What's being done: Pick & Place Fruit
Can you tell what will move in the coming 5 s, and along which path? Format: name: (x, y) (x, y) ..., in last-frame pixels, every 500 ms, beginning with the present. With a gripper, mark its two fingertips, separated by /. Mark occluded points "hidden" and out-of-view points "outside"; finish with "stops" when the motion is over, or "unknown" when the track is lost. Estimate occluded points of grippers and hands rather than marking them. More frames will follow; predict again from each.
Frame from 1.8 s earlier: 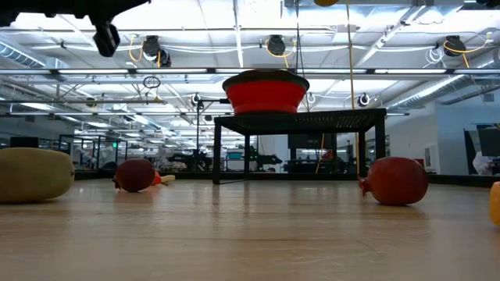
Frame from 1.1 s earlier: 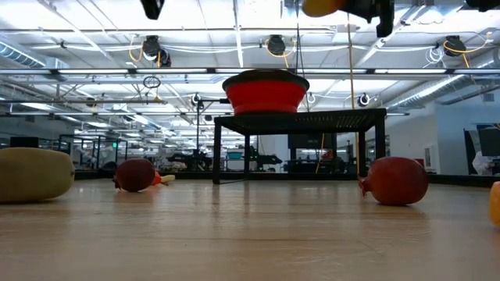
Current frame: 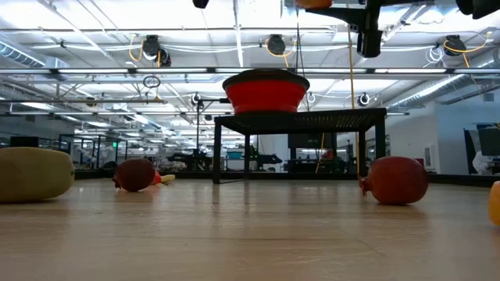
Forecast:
red-yellow mango: (314, 0) (305, 2) (301, 3) (301, 4) (300, 5) (299, 5) (299, 5) (284, 7) (265, 11) (258, 15) (254, 18)
robot's left gripper: outside outside (283, 6)/outside (297, 17)/outside (304, 17)/outside (303, 12)/outside (301, 16)/outside (286, 18)/outside (261, 21)/outside (257, 30)/(262, 11) (249, 27)/(257, 14)
robot's right gripper: outside/(307, 7) outside/(301, 14) outside/(299, 15) outside/(298, 18) outside/(298, 18) outside/(298, 20) outside/(297, 19) outside/(309, 9) outside/(323, 5) outside outside

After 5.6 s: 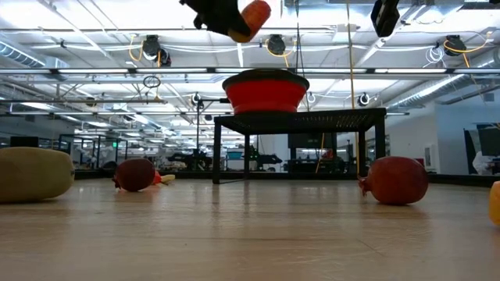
red-yellow mango: (249, 21) (256, 39) (256, 58) (259, 70) (259, 75) (260, 81) (260, 84) hidden hidden hidden hidden
robot's left gripper: (242, 36)/(249, 34) (250, 51)/(257, 52) (244, 73)/(253, 68) (249, 87)/(258, 82) (250, 87)/(259, 81) (249, 87)/(259, 81) (249, 87)/(258, 82) (249, 87)/(259, 81) (250, 64)/(263, 55) (224, 12)/outside outside

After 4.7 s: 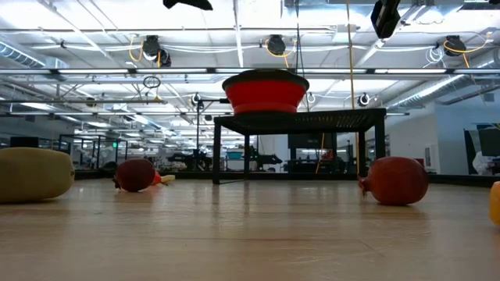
robot's left gripper: (212, 9)/outside outside outside outside (145, 13)/(145, 12) stops
robot's right gripper: outside outside outside outside outside (360, 43)/(360, 43) (389, 66)/(382, 69) (407, 88)/(368, 104) (413, 130)/(367, 143) (402, 144)/(362, 154) (409, 179)/(368, 185)

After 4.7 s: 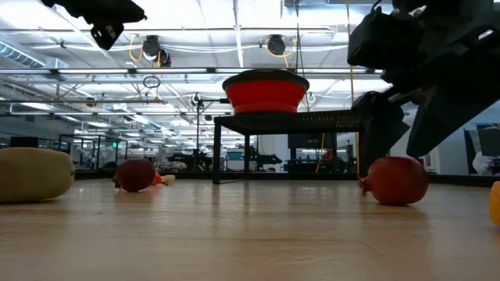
red pomegranate: (396, 180) (396, 180) (381, 139) (356, 71) (323, 0) hidden hidden hidden hidden (302, 0) (298, 7)
robot's right gripper: (408, 153)/(368, 162) (410, 193)/(368, 197) (406, 193)/(373, 196) (365, 100)/(347, 119) outside outside outside outside outside outside (287, 9)/(295, 15)

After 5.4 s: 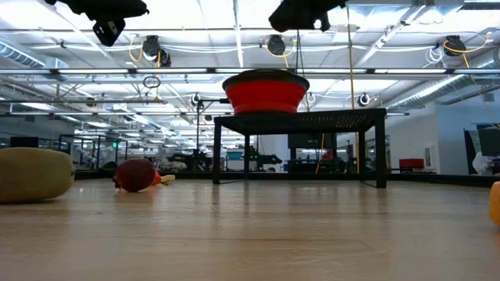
red pomegranate: (283, 20) (278, 58) (279, 73) hidden hidden hidden hidden hidden hidden hidden hidden
robot's right gripper: (271, 21)/(279, 28) (267, 60)/(276, 70) (274, 71)/(282, 81) (273, 79)/(281, 87) (272, 79)/(280, 87) (271, 73)/(279, 81) (278, 37)/(278, 37) (289, 19)/(289, 19) (303, 20)/(303, 20) (352, 22)/(352, 22) (380, 25)/(380, 25)

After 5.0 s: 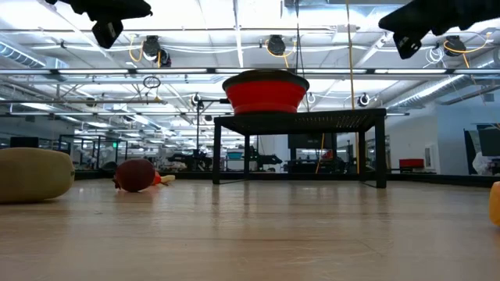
robot's left gripper: (151, 11)/(151, 8) (148, 34)/(148, 32) (95, 83)/(95, 83) (27, 111)/(28, 111) (30, 111)/(55, 108) (3, 144)/(58, 139) outside/(56, 144) outside/(57, 150) (0, 169)/(59, 168) (6, 182)/(65, 181) (32, 181)/(68, 179)
robot's right gripper: (380, 25)/(380, 25) (392, 25)/(392, 25) (394, 30)/(394, 30) stops

